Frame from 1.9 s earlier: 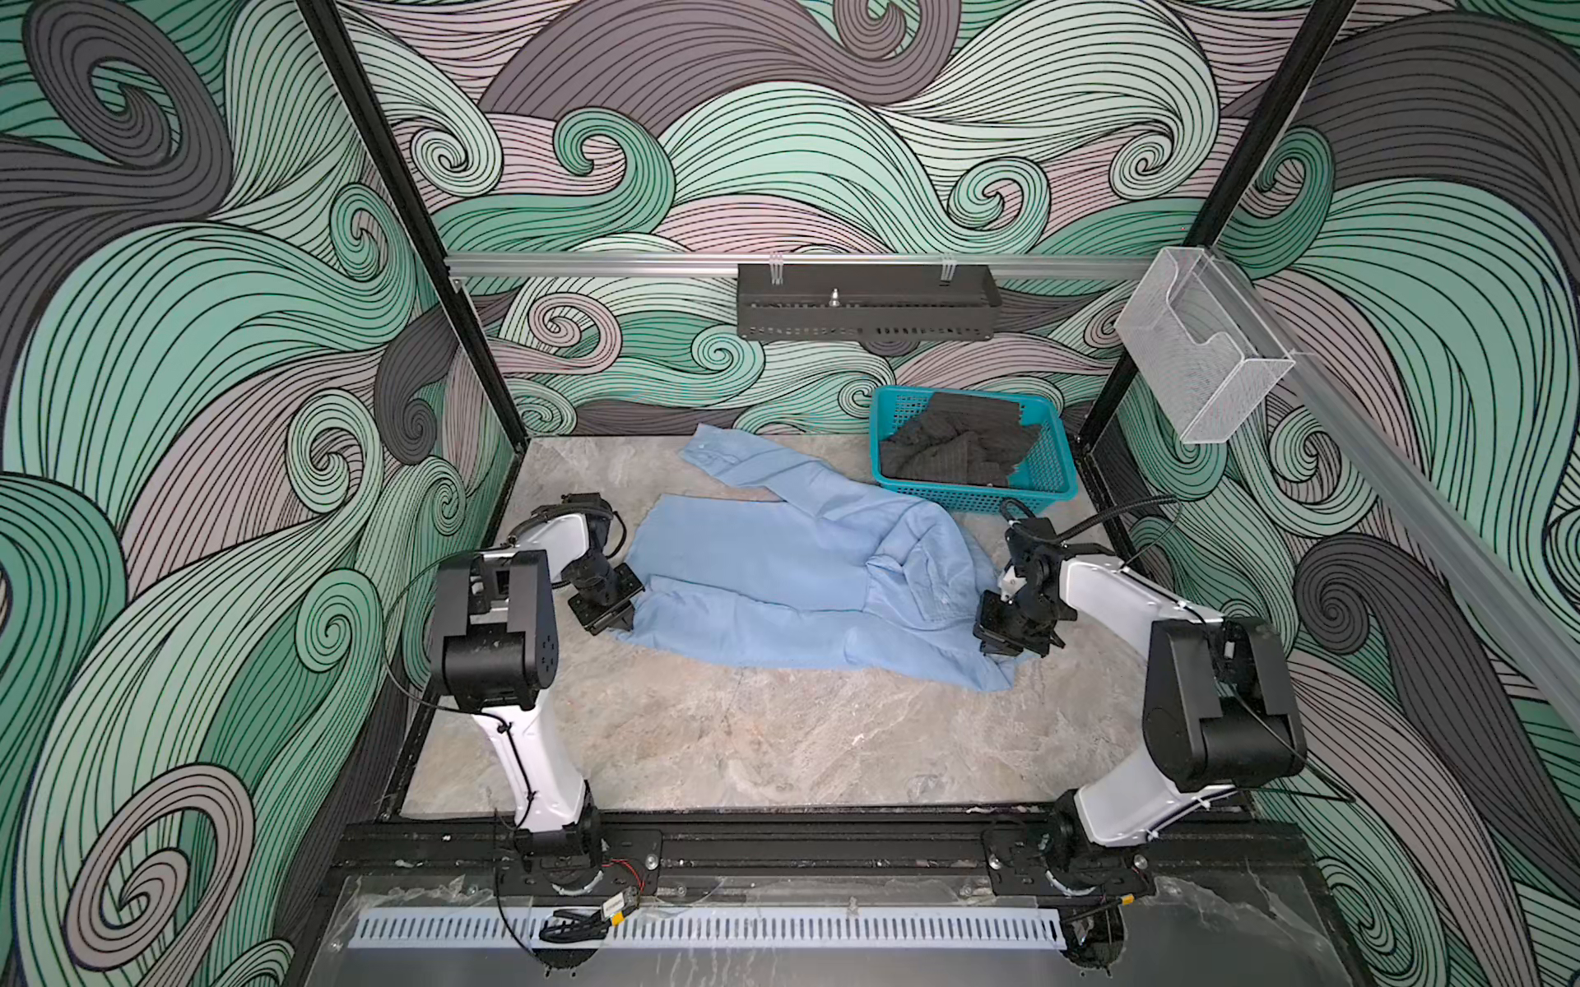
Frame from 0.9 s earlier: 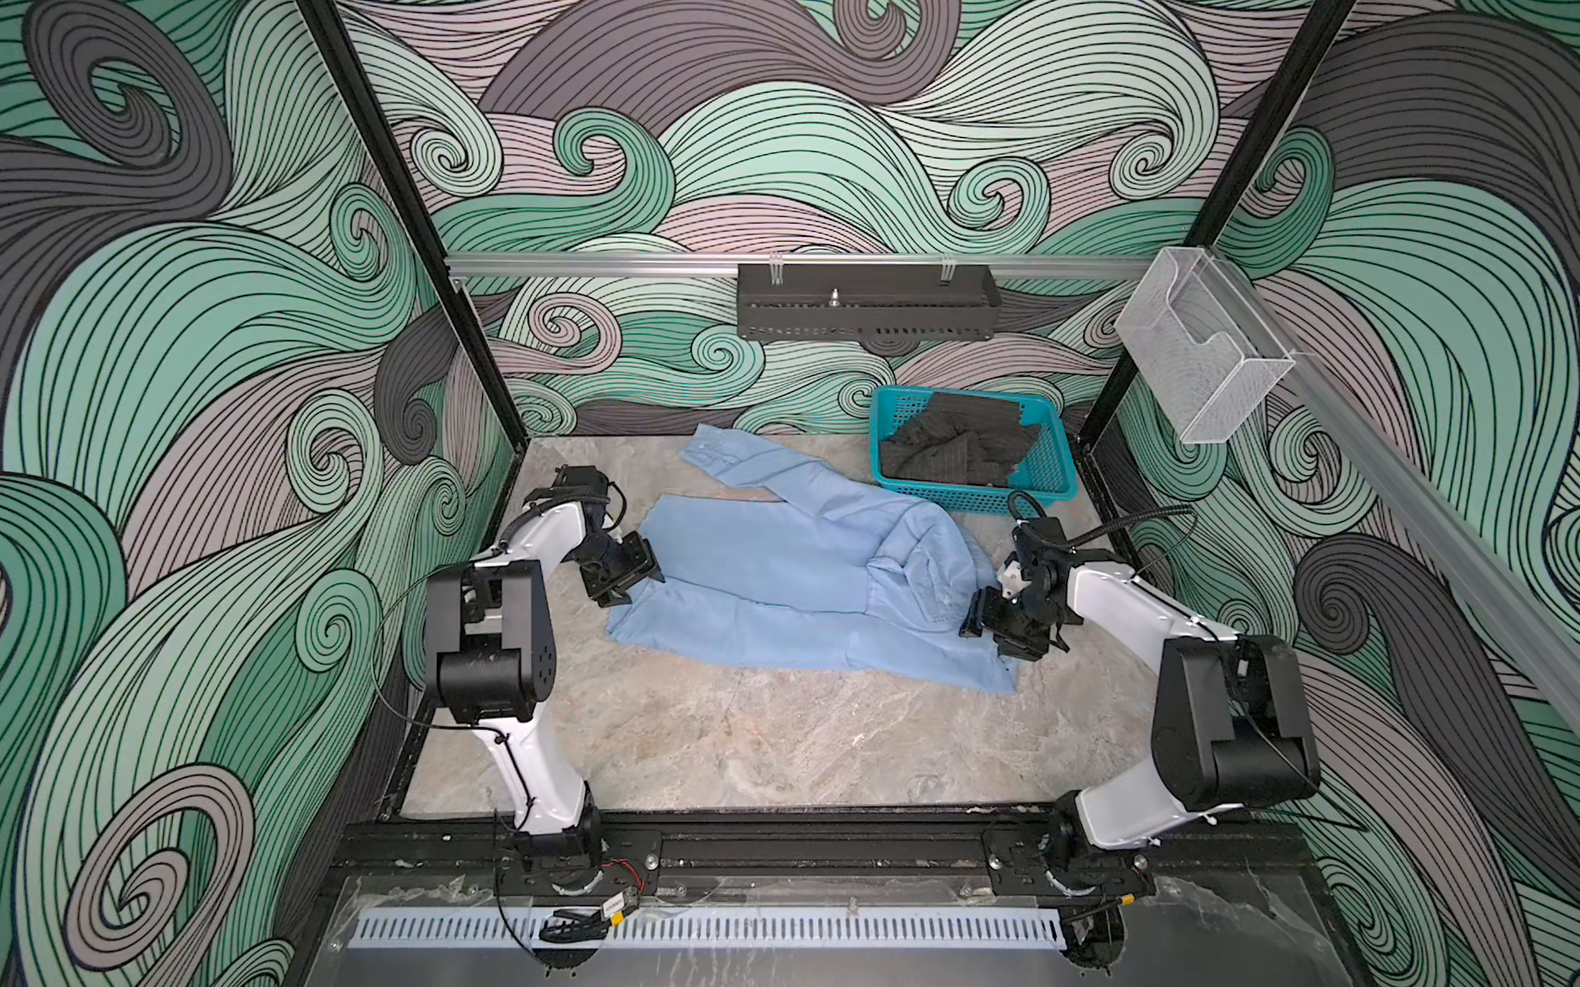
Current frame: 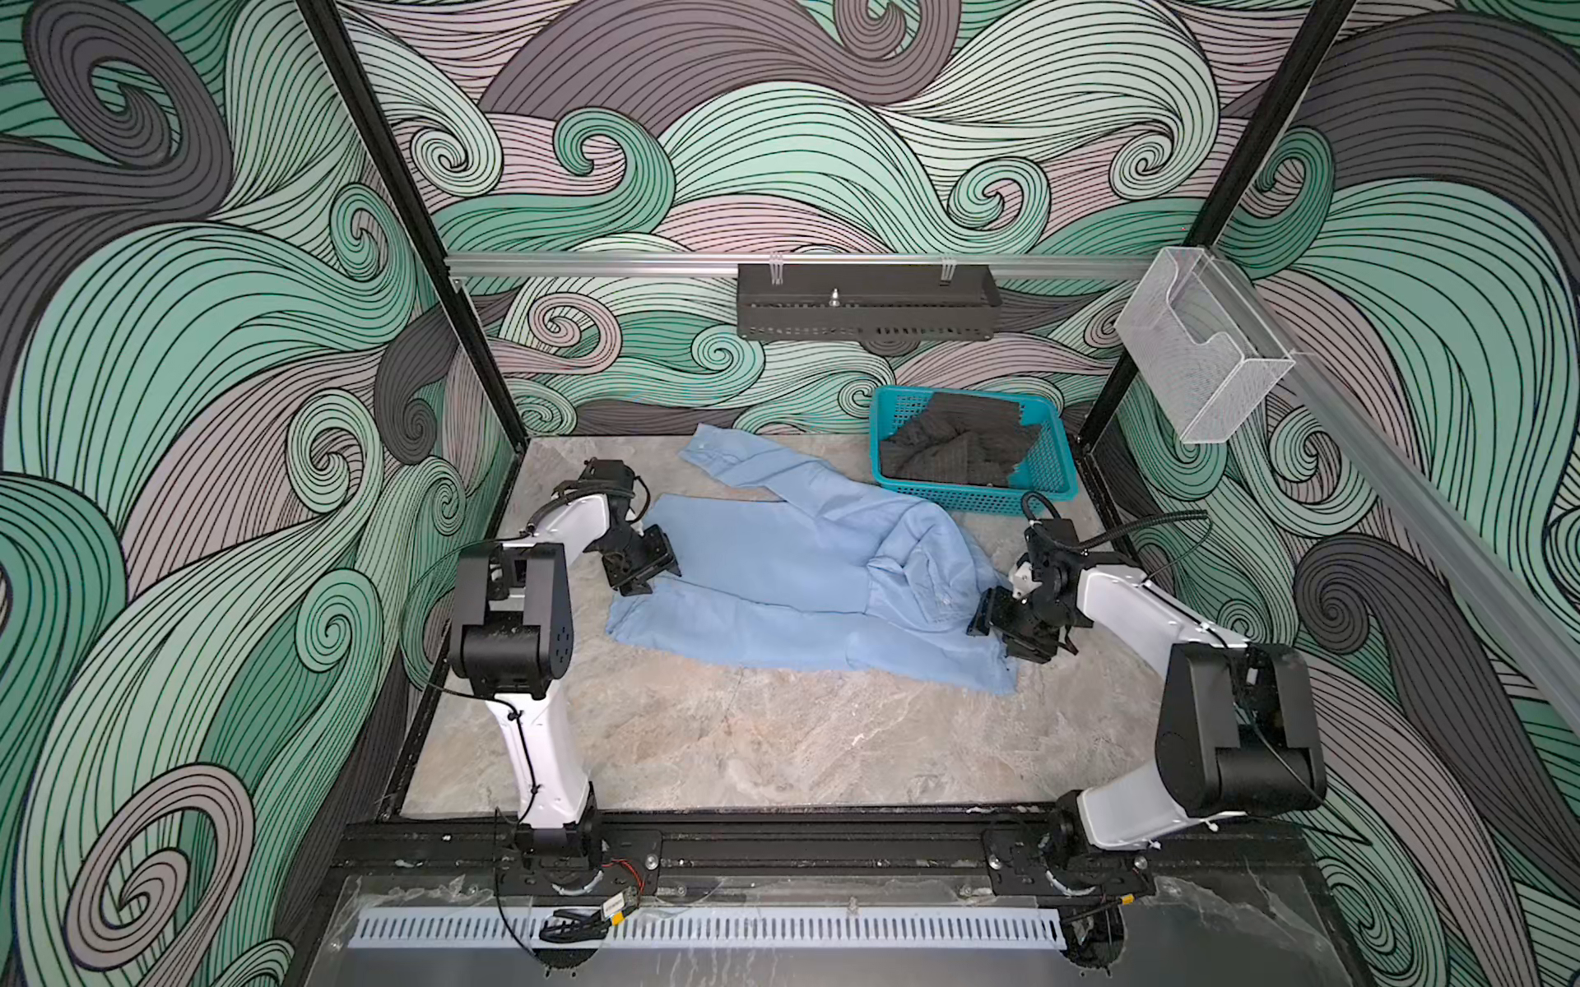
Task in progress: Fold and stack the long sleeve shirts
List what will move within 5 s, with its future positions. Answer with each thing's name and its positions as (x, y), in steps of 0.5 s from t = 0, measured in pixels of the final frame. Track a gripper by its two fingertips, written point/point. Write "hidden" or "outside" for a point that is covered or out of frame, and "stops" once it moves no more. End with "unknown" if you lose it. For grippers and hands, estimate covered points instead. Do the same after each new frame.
light blue long sleeve shirt: (815, 572) (815, 572) (815, 572) (816, 573) (817, 575) (817, 575) (814, 579) (805, 607) stops
left gripper: (679, 575)/(652, 592) (674, 582)/(654, 595) (669, 582)/(659, 587) (663, 579)/(654, 584) (657, 576)/(649, 581) (665, 569)/(651, 580) (676, 588)/(654, 607) (659, 659)/(639, 681) (699, 560)/(662, 585) (716, 585)/(684, 602) (716, 582)/(681, 600)
right gripper: (970, 629)/(1005, 656) (970, 629)/(1005, 656) (970, 637)/(1007, 661) (983, 635)/(1008, 653) (995, 632)/(1009, 645) (987, 623)/(1006, 638) (970, 629)/(998, 649) (965, 674)/(997, 693) (973, 614)/(1015, 642) (941, 570)/(978, 587) (928, 570)/(936, 580)

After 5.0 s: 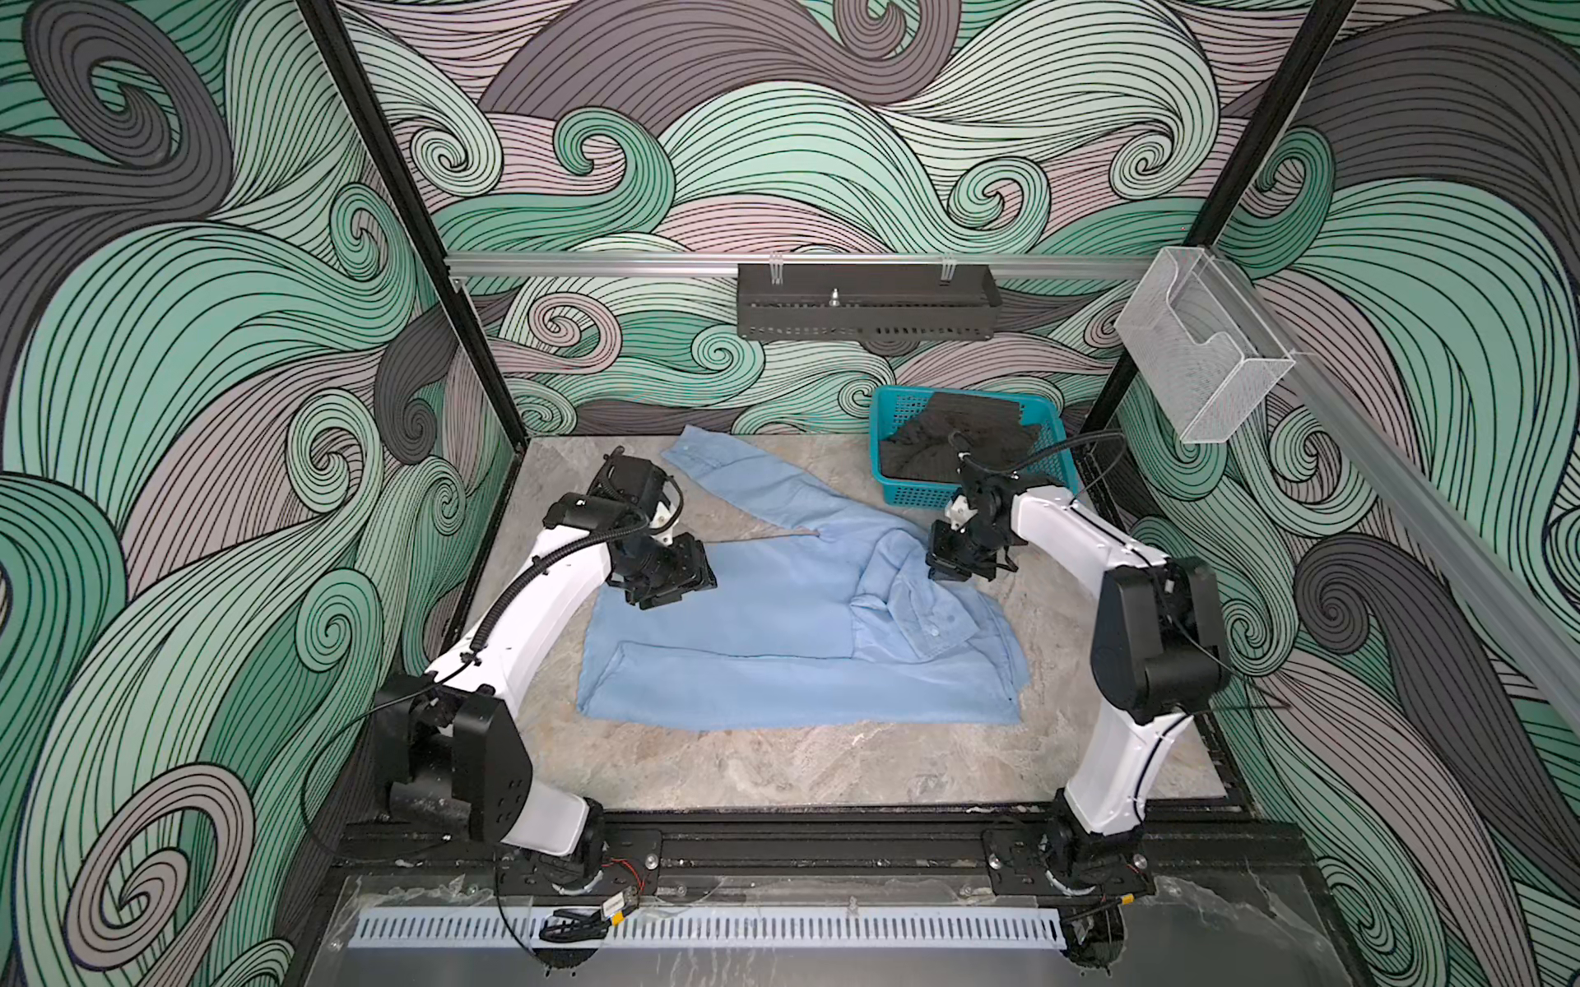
left gripper: (716, 582)/(681, 600) (716, 577)/(701, 595) (689, 565)/(679, 585) (686, 555)/(674, 575) (672, 551)/(660, 573) (695, 582)/(667, 606) (715, 566)/(705, 612) (717, 532)/(718, 584) (715, 512)/(722, 559) (713, 505)/(720, 542) (706, 497)/(711, 524)
right gripper: (928, 570)/(936, 580) (876, 580)/(886, 590) (758, 607)/(768, 619) (770, 503)/(778, 516) (744, 651)/(751, 666) (772, 620)/(779, 633) (802, 561)/(807, 573) (778, 503)/(783, 515) (757, 473)/(762, 486) (751, 483)/(756, 497) (753, 496)/(760, 514)

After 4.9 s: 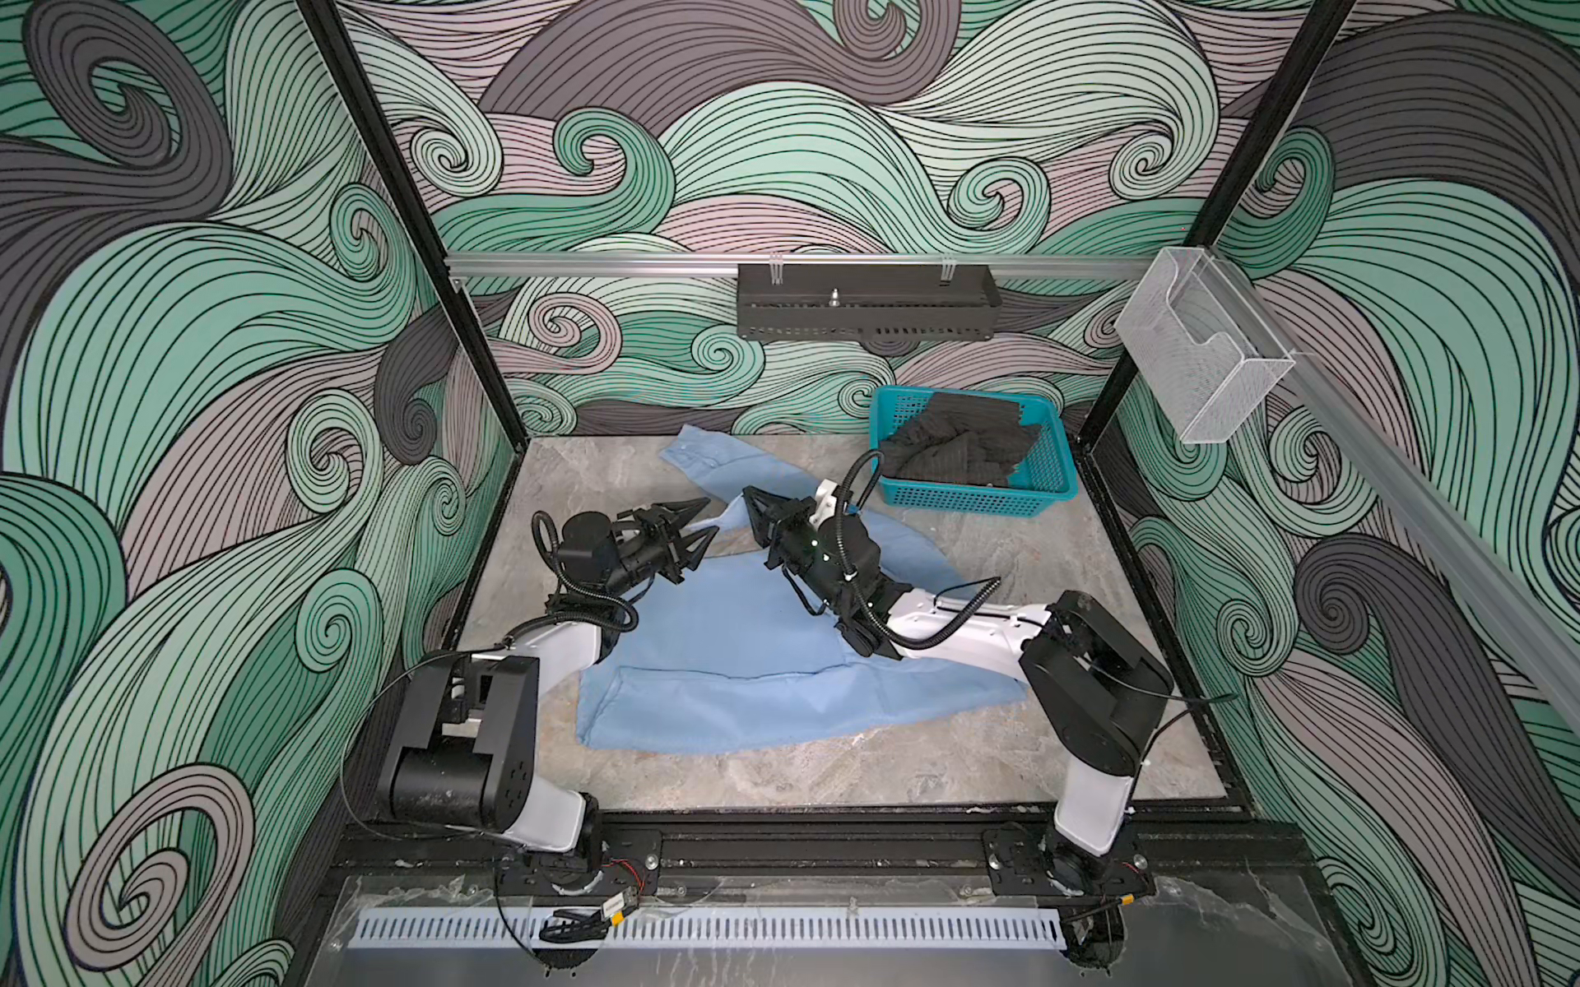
left gripper: (711, 498)/(718, 528) (684, 493)/(681, 507) (684, 578)/(679, 590) (668, 630)/(663, 643) (653, 642)/(648, 654) (660, 588)/(654, 601) (676, 527)/(670, 538) (676, 585)/(671, 597) (658, 628)/(651, 643) (648, 643)/(641, 656) (640, 655)/(633, 668)
right gripper: (746, 491)/(750, 506) (783, 514)/(799, 547) (903, 565)/(925, 593) (930, 599)/(957, 623) (924, 622)/(958, 651) (925, 628)/(956, 665) (926, 632)/(954, 675) (930, 606)/(947, 630) (947, 641)/(953, 669) (954, 659)/(962, 688) (955, 664)/(965, 693)

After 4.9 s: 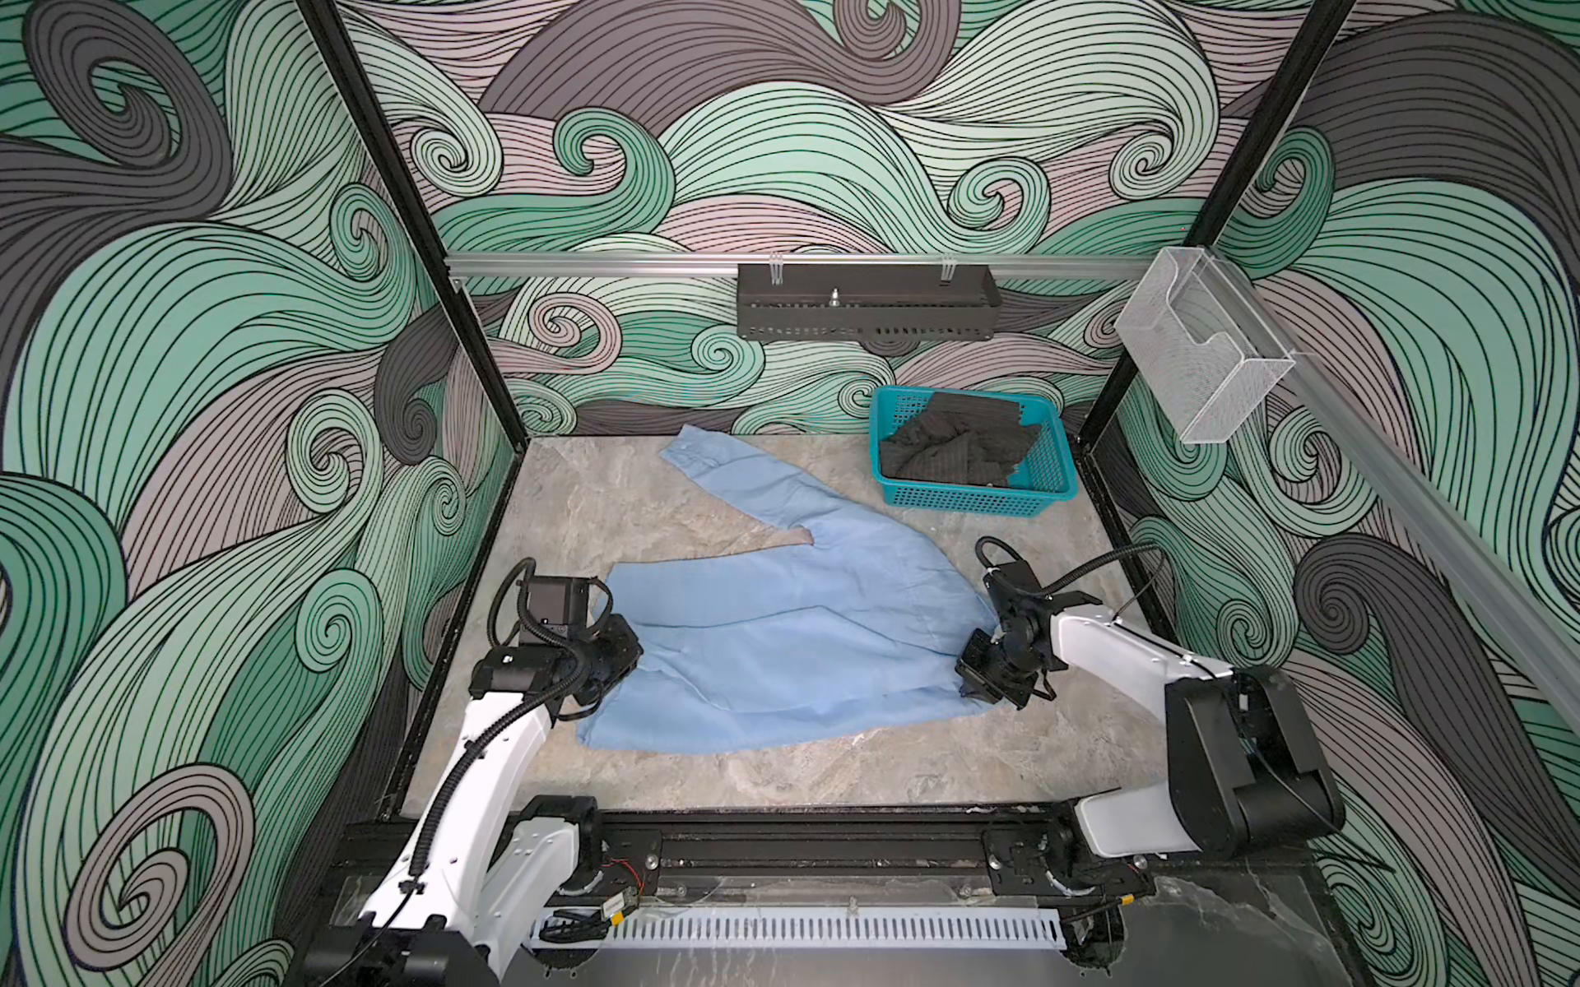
light blue long sleeve shirt: (805, 624) (805, 624) (805, 624) (805, 624) (806, 624) (823, 629) (843, 635) stops
left gripper: (642, 651)/(635, 664) (633, 671)/(626, 683) (626, 680)/(618, 695) (623, 671)/(605, 694) (661, 663)/(639, 693) (702, 659)/(679, 692) (706, 593)/(690, 616) (685, 534)/(664, 546) (680, 553)/(647, 560) (682, 547)/(664, 561) (675, 541)/(664, 554)
right gripper: (958, 666)/(968, 696) (945, 656)/(952, 683) (941, 655)/(945, 682) (944, 658)/(947, 685) (926, 653)/(938, 673) (932, 671)/(950, 689) (954, 624)/(970, 643) (946, 542)/(959, 554) (933, 535)/(945, 546) stops

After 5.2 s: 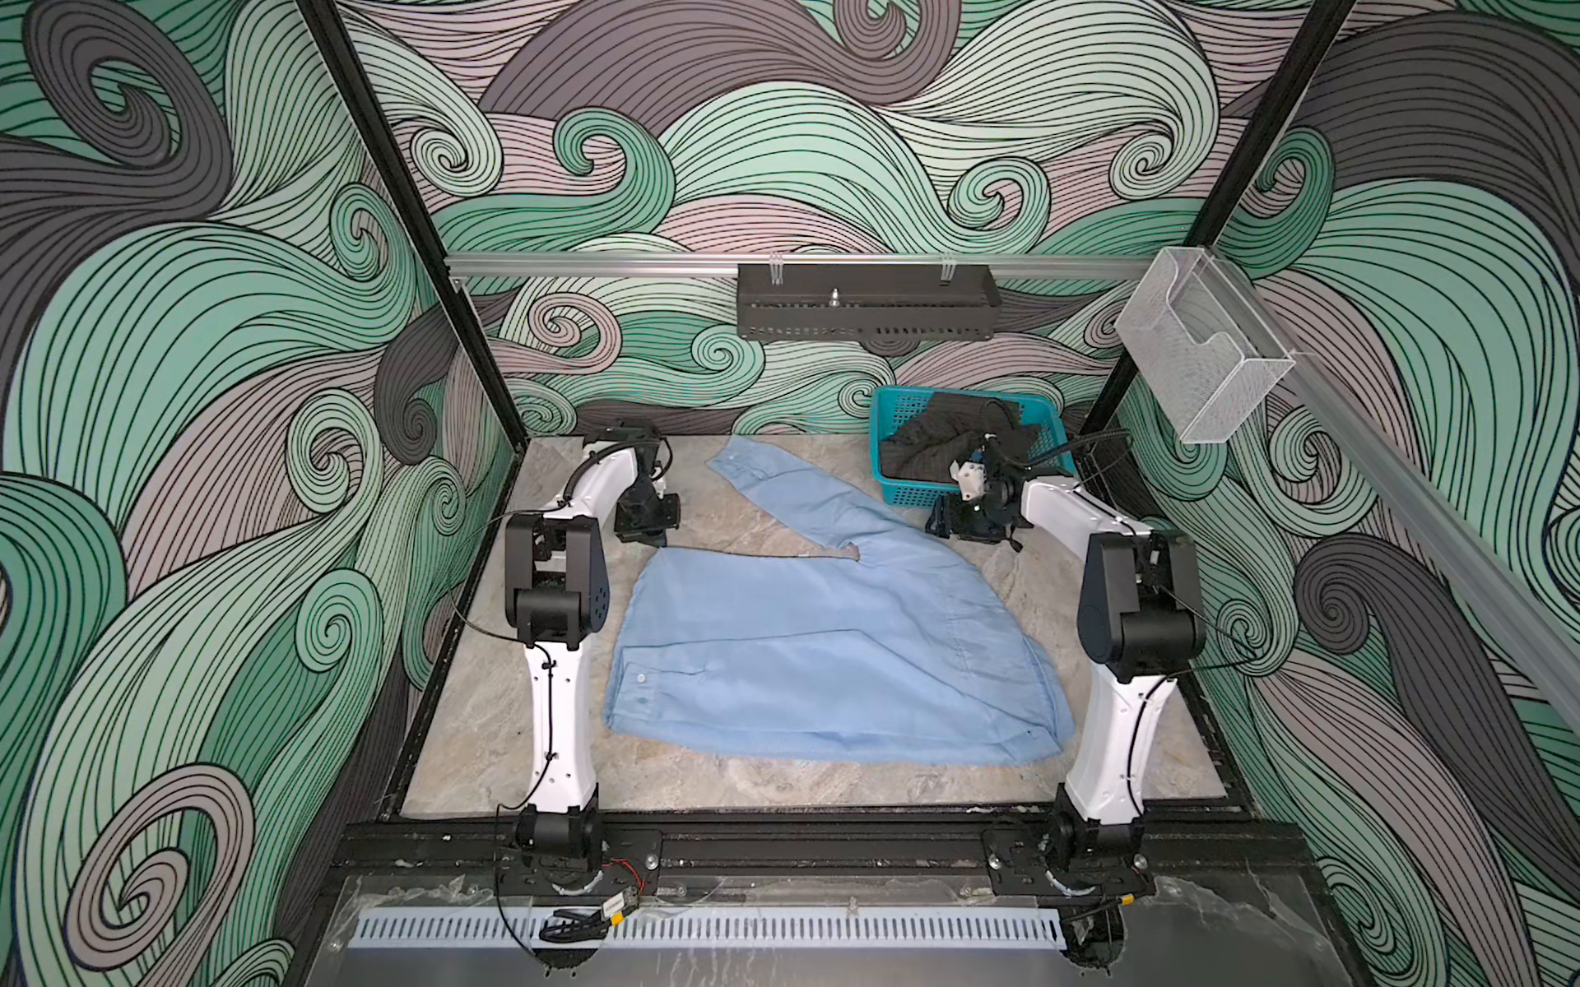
light blue long sleeve shirt: (839, 632) (836, 633) (834, 634) (832, 634) (816, 641) (810, 644) (810, 644) (810, 643) (811, 632) (817, 628) (819, 644)
left gripper: (669, 540)/(659, 548) (660, 547)/(650, 557) (655, 552)/(645, 560) (652, 553)/(642, 560) (627, 568)/(617, 576) (619, 575)/(609, 582) (620, 575)/(610, 582) (621, 570)/(611, 578) (622, 557)/(612, 565) (619, 563)/(610, 571) (618, 591)/(608, 600)
right gripper: (928, 526)/(941, 538) (900, 538)/(914, 547) (890, 524)/(905, 531) (894, 519)/(909, 526) (884, 536)/(899, 543) (832, 501)/(844, 514) (826, 499)/(836, 512) (837, 501)/(846, 512) (867, 479)/(875, 489) (904, 479)/(912, 489) (932, 529)/(941, 542)

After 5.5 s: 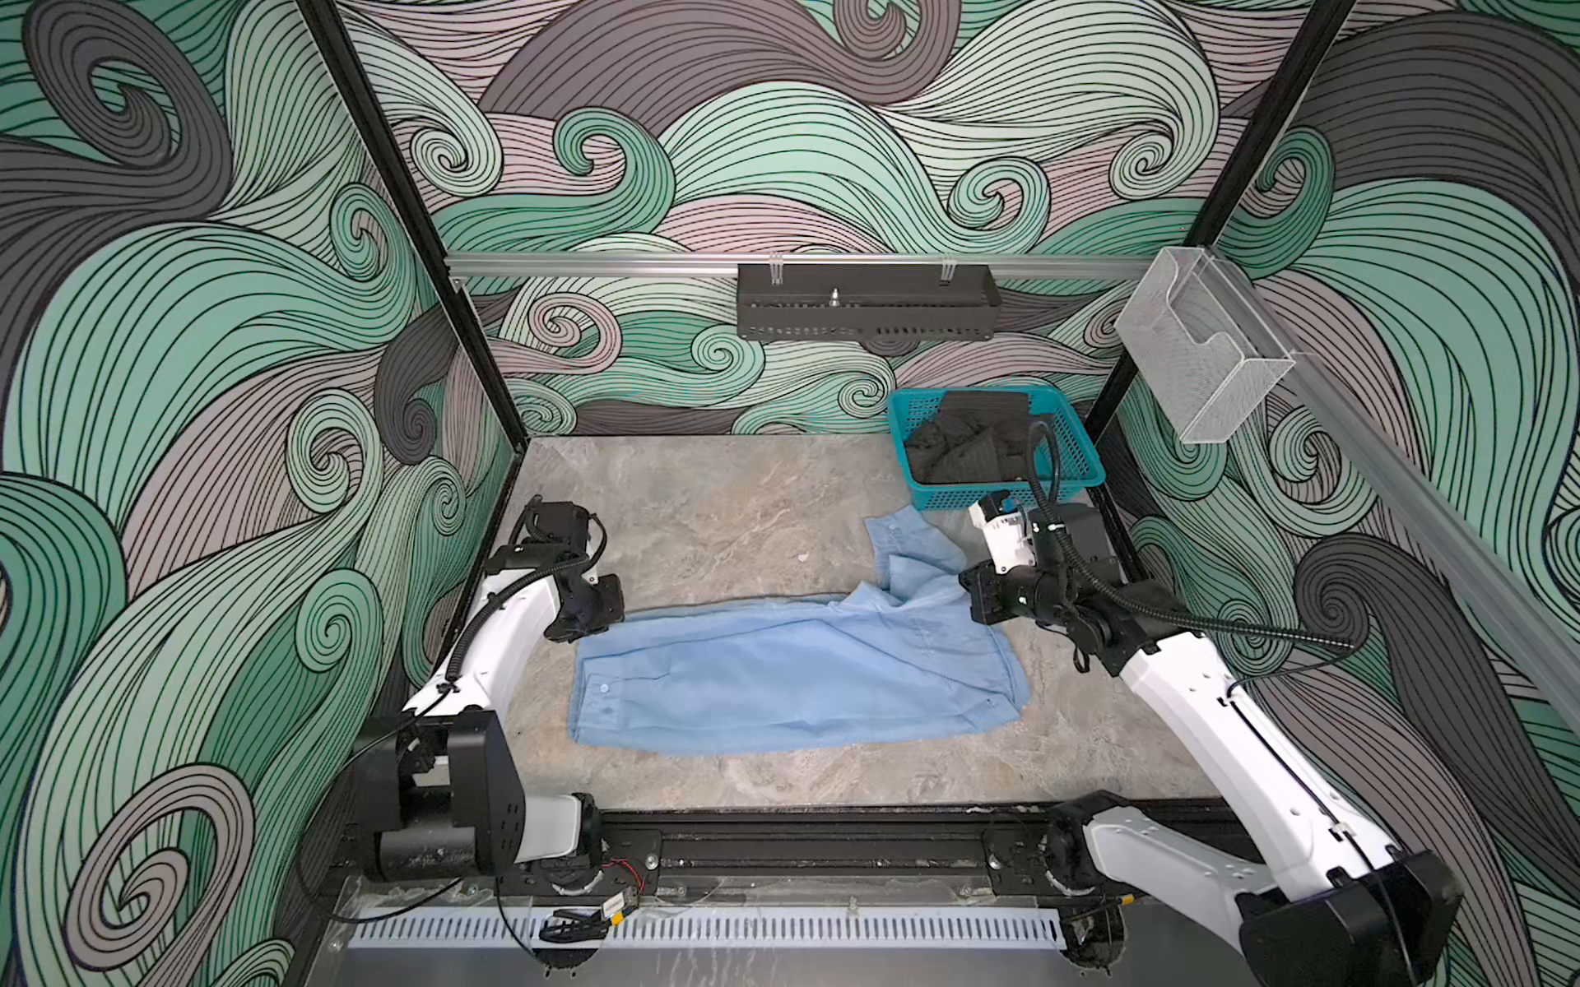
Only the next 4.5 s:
left gripper: (617, 619)/(607, 629) (620, 646)/(607, 654) (629, 609)/(595, 629) (658, 616)/(627, 632) (686, 622)/(659, 634) (681, 590)/(650, 604) (682, 564)/(651, 578) (714, 563)/(692, 582) (753, 587)/(718, 627) (770, 609)/(733, 644)
right gripper: (960, 580)/(970, 595) (968, 624)/(973, 654) (948, 619)/(968, 651) (948, 630)/(970, 655) (948, 642)/(973, 659) (943, 599)/(969, 614) (935, 560)/(959, 573) (910, 555)/(920, 568) (842, 627)/(854, 634) (899, 674)/(936, 693)

